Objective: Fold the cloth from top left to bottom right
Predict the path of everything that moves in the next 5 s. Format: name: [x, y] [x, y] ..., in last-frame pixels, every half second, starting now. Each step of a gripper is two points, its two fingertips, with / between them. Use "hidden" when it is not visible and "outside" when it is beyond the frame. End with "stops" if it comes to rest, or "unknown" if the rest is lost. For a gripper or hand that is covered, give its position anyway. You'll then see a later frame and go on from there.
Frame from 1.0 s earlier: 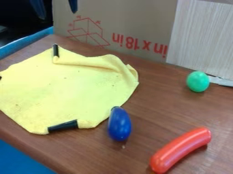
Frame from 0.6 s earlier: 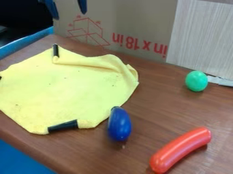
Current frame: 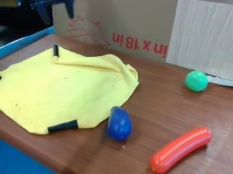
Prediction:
robot gripper: [47, 24]/[72, 19] [33, 26]/[57, 21] [40, 43]/[62, 38] [48, 46]/[71, 42] [48, 47]/[70, 43] [45, 47]/[68, 44] [44, 49]/[66, 46] [52, 54]/[60, 53] [54, 55]/[59, 54] [55, 47]/[60, 46] [54, 48]/[59, 46]

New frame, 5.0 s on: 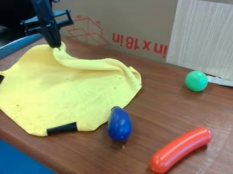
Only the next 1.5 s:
yellow cloth with black tape: [65, 90] [65, 94] [66, 96] [66, 100]
robot gripper: [54, 48]/[59, 46] [54, 62]/[59, 61] [57, 79]/[62, 78] [56, 102]/[64, 100]

